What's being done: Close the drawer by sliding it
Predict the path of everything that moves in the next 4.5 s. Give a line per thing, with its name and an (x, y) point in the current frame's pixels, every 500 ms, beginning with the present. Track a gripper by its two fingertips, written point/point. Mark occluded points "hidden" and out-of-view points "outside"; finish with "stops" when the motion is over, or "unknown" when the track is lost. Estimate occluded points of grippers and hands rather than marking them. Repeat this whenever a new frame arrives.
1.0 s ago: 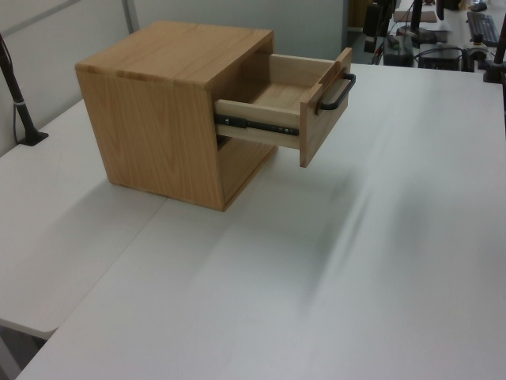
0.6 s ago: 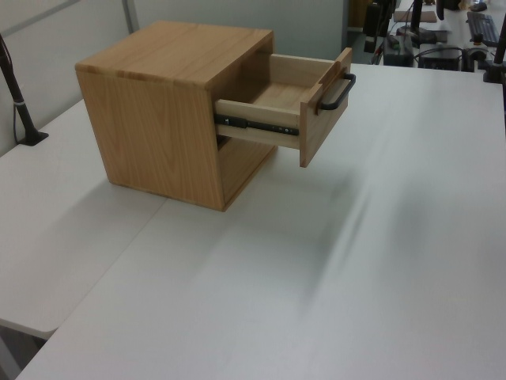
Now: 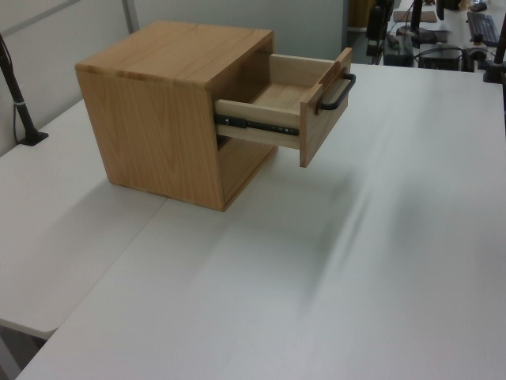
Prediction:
wooden drawer with black handle: (283, 103) (283, 103) (281, 103) (263, 101) (235, 97) (210, 94) (201, 93) stops
gripper: (380, 40)/(372, 56) (376, 65)/(375, 80) (363, 97)/(361, 101) (336, 97)/(332, 100) (308, 90)/(303, 92) (281, 87)/(275, 88) (273, 85)/(267, 86) (334, 64)/(329, 67) (395, 41)/(386, 47) (388, 30)/(376, 45)

